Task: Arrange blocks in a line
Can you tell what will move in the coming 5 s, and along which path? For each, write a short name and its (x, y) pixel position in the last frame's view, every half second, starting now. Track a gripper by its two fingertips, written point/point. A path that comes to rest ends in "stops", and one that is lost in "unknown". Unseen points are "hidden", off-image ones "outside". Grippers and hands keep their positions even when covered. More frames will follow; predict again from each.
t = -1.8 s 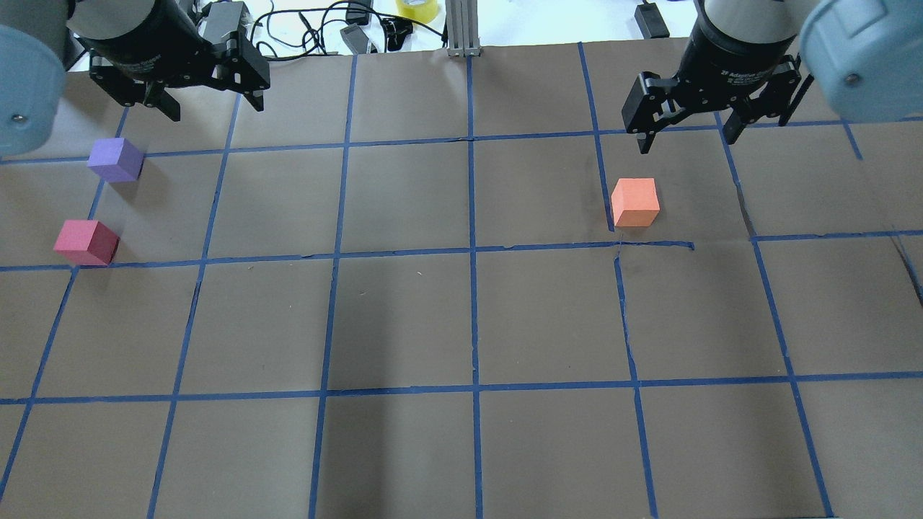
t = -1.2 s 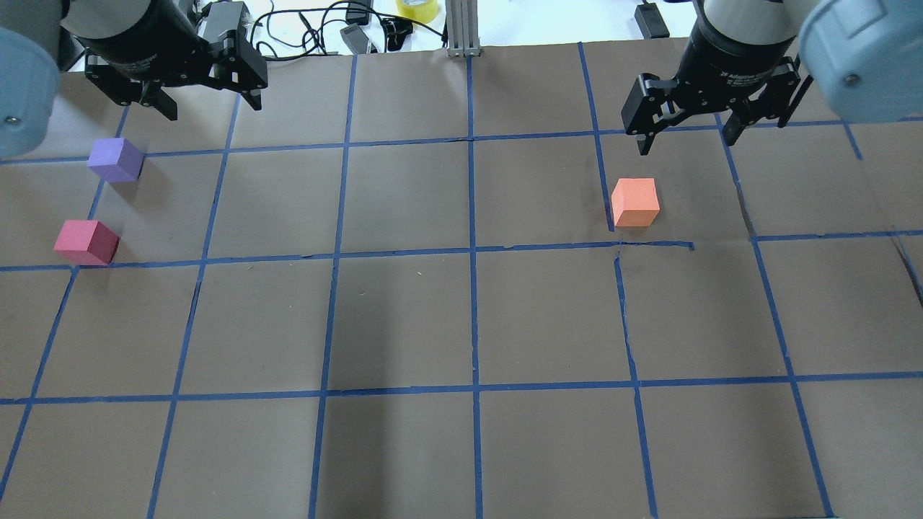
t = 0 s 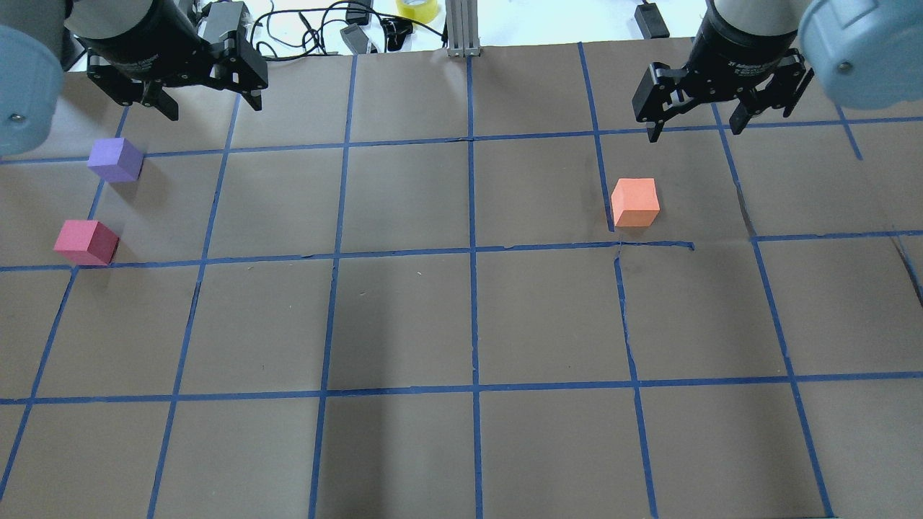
orange block: (635, 202) (635, 202) (635, 202) (635, 202) (635, 203) (631, 198) (604, 182) (528, 179) (465, 184) (455, 200) (453, 209)
robot's right gripper: (653, 135)/(729, 129) (623, 128)/(682, 124) (614, 159)/(665, 155) (612, 179)/(662, 176) (612, 199)/(661, 195) (618, 202)/(651, 199) (591, 181)/(620, 180) (514, 181)/(544, 181) (447, 181)/(476, 184) (440, 200)/(469, 201) (443, 210)/(471, 211)

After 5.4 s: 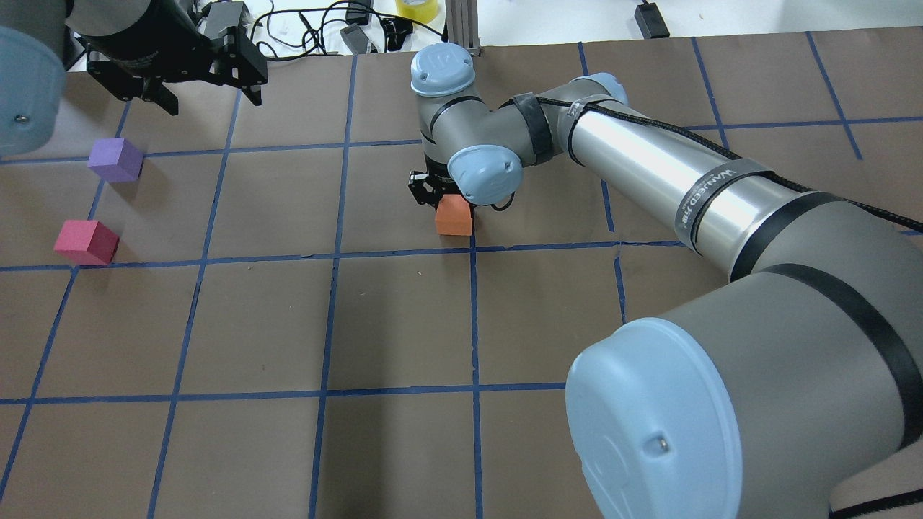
orange block: (454, 212) (454, 217) (454, 218) (454, 218) (454, 218) (454, 218) (454, 218) (455, 218) (451, 211) (380, 184) (270, 165)
robot's left gripper: (180, 108)/(255, 98) (177, 113)/(253, 103) (194, 140)/(266, 130) (231, 143)/(295, 132) (349, 156)/(406, 152) (425, 191)/(478, 193) (433, 210)/(482, 213) (436, 216)/(483, 220) (444, 215)/(476, 217) (379, 176)/(407, 174) (238, 165)/(267, 159)
robot's right gripper: (443, 212)/(472, 213) (443, 221)/(473, 221) (432, 206)/(481, 207) (486, 156)/(541, 160) (567, 143)/(635, 141) (607, 167)/(681, 165) (617, 162)/(692, 161) (620, 159)/(695, 157) (634, 162)/(711, 156) stops

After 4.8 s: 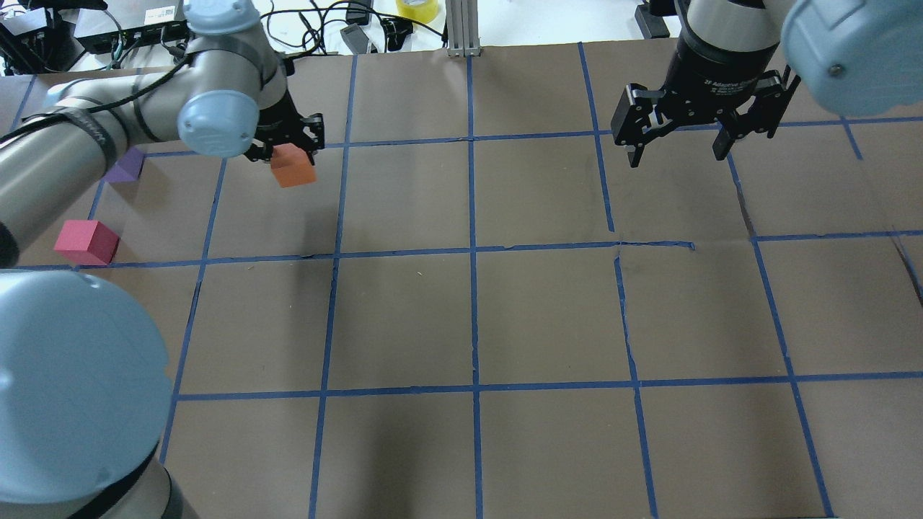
orange block: (291, 163) (221, 171) (150, 179) (80, 187) (87, 193) (97, 200) stops
robot's left gripper: (282, 166)/(310, 160) (153, 170)/(183, 166) (77, 172)/(105, 172) (74, 187)/(101, 187) (83, 194)/(109, 194) (93, 202)/(118, 201) stops
robot's right gripper: (636, 161)/(714, 155) (634, 162)/(712, 157) (635, 160)/(713, 154) (633, 162)/(711, 156) (632, 162)/(710, 157) (631, 163)/(709, 157) (630, 159)/(708, 154) (616, 156)/(692, 153) stops

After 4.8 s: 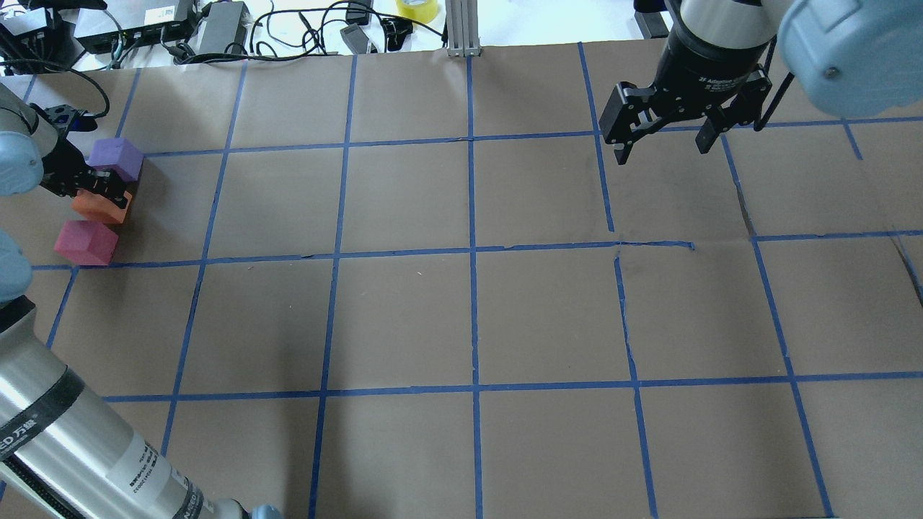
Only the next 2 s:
robot's left gripper: (97, 203)/(122, 203) (76, 194)/(120, 195) (30, 169)/(81, 171) (55, 140)/(120, 139) (170, 116)/(242, 111)

